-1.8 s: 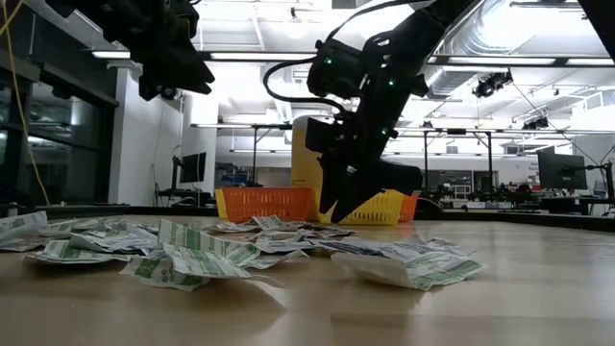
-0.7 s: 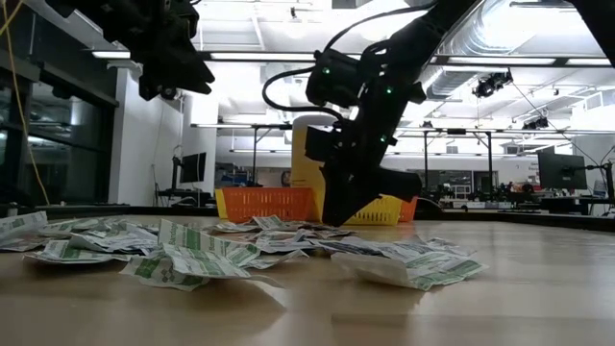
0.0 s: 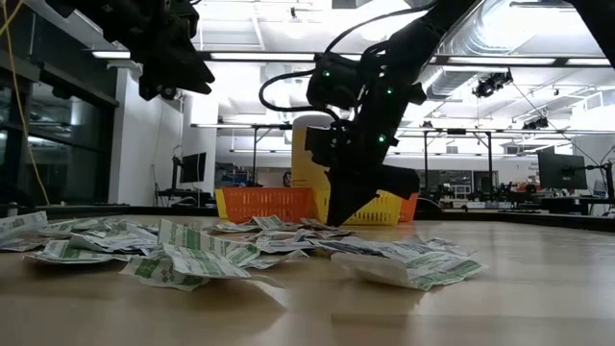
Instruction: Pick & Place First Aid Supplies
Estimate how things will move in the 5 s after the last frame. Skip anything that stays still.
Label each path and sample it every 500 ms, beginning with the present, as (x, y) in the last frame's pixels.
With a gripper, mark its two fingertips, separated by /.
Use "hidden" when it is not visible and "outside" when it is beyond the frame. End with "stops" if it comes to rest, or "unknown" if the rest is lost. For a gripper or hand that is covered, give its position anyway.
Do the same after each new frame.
white bandage packet: (319, 225) (335, 199) (350, 172) (366, 146) (382, 135) (390, 169) hidden hidden hidden hidden hidden
robot's right gripper: (341, 235)/(341, 235) (344, 219)/(344, 219) (347, 179)/(347, 179) (374, 121)/(374, 121) (388, 117)/(388, 117) (393, 155)/(393, 155) (389, 168)/(392, 168) (376, 154)/(388, 155) (365, 134)/(373, 141) (355, 129)/(354, 133) (335, 190)/(329, 189)

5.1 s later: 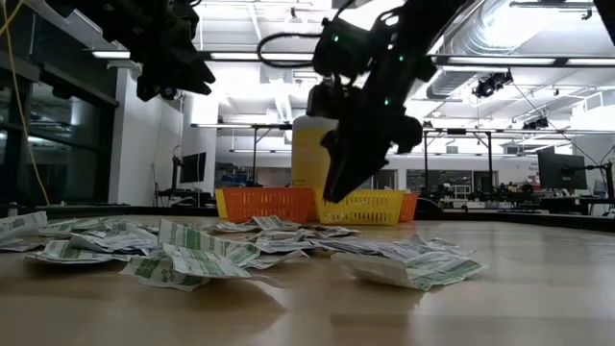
small square wipe packet: (333, 232) (333, 232) (332, 229) (321, 195) (297, 116) (273, 37) (265, 17) (265, 17) (264, 17) (261, 17) (259, 31)
robot's left gripper: (210, 92)/(214, 82) (209, 94)/(212, 84) (208, 95)/(212, 85) (210, 92)/(214, 82) (229, 67)/(232, 56) (243, 40)/(244, 28) (252, 38)/(254, 27) (256, 21)/(257, 8) (255, 23)/(257, 11) (256, 16)/(257, 15) (255, 26)/(255, 26)
robot's right gripper: (333, 201)/(327, 199) (333, 229)/(326, 226) (339, 237)/(337, 236) (334, 208)/(334, 208) (291, 102)/(291, 102) (272, 23)/(272, 23) (269, 15)/(269, 15) (268, 14)/(268, 14) (266, 13)/(266, 13) (264, 11)/(264, 11) (264, 4)/(271, 11)

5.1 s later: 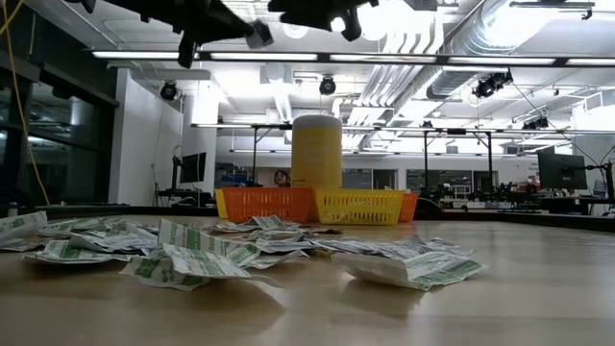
small square wipe packet: (258, 35) (246, 85) (241, 123) (238, 158) (236, 179) hidden hidden hidden hidden hidden hidden
robot's left gripper: (252, 35)/(252, 35) (239, 84)/(239, 84) (235, 141)/(235, 141) (234, 173)/(234, 173) (229, 176)/(234, 173) (238, 170)/(243, 165) (235, 132)/(239, 126) (225, 74)/(229, 66) (214, 61)/(217, 53) (199, 80)/(201, 73) (173, 85)/(173, 76)
robot's right gripper: (269, 6)/(279, 16) (301, 18)/(321, 27) (308, 26)/(329, 33) (309, 33)/(331, 40) (309, 34)/(331, 42) (302, 49)/(320, 61) (284, 77)/(296, 89) (264, 70)/(271, 81) (262, 136)/(261, 141) (289, 186)/(287, 182) (270, 205)/(276, 201)

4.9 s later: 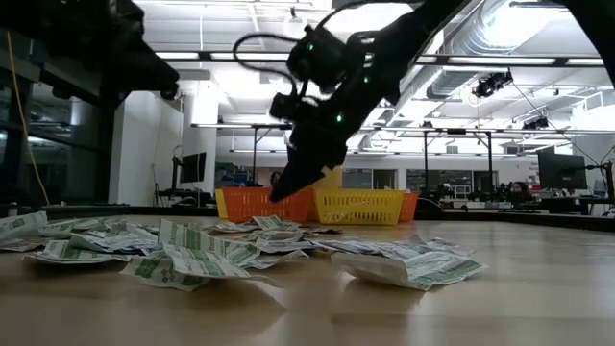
green and white bandage packet: (275, 224) (275, 225) (275, 225) (277, 228) (278, 190) (331, 129) (395, 125) (386, 156) (378, 177) (374, 179) (377, 183)
robot's left gripper: (177, 87)/(178, 78) (165, 84)/(165, 74) (159, 83)/(158, 73) (156, 81)/(155, 70) (156, 80)/(154, 69) (163, 63)/(160, 52) (171, 36)/(169, 23) (177, 26)/(176, 13) (184, 31)/(184, 19) (190, 36)/(190, 24) (190, 33)/(190, 21)
robot's right gripper: (272, 198)/(275, 193) (264, 216)/(276, 218) (264, 215)/(275, 218) (266, 216)/(269, 216) (263, 171)/(263, 172) (315, 115)/(315, 115) (374, 114)/(374, 114) (367, 145)/(367, 145) (363, 170)/(363, 170) (358, 167)/(358, 167) (364, 175)/(364, 175)

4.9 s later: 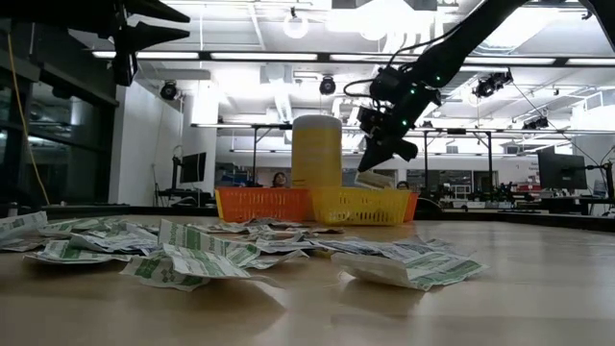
green and white bandage packet: (376, 181) (384, 194) hidden hidden hidden hidden hidden hidden hidden hidden hidden
robot's left gripper: (190, 33)/(190, 20) (190, 32)/(190, 19) (188, 24)/(187, 10) (184, 22)/(181, 8) (178, 32)/(174, 18) (176, 27)/(172, 12) stops
robot's right gripper: (360, 170)/(360, 170) (370, 182)/(367, 179) (373, 145)/(370, 142) (369, 128)/(366, 132) (341, 117)/(354, 132) (328, 173)/(348, 185) (326, 201)/(353, 212) (327, 220)/(358, 232) (314, 230)/(345, 243) (317, 235)/(340, 245) (331, 241)/(339, 244)

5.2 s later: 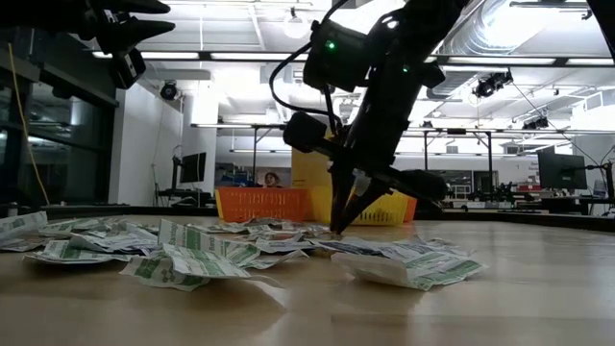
small white packet: (314, 230) (311, 231) (303, 232) (303, 232) (303, 232) (303, 232) (303, 232) (303, 232) (306, 229) (308, 221) (283, 126)
robot's left gripper: (173, 25)/(168, 10) (173, 25)/(168, 10) (172, 23)/(167, 8) (172, 22)/(167, 7) (171, 22)/(166, 6) (170, 25)/(165, 10) (170, 25)/(165, 9) (169, 27)/(165, 11) (167, 26)/(162, 11) (169, 28)/(165, 13) (193, 41)/(192, 28)
robot's right gripper: (336, 243)/(338, 244) (332, 234)/(332, 234) (317, 212)/(317, 212) (306, 205)/(313, 209) (286, 193)/(314, 211) (266, 153)/(290, 171) (302, 191)/(329, 196) (305, 233)/(332, 234) (325, 254)/(333, 254) (322, 217)/(322, 217) (295, 128)/(295, 128)

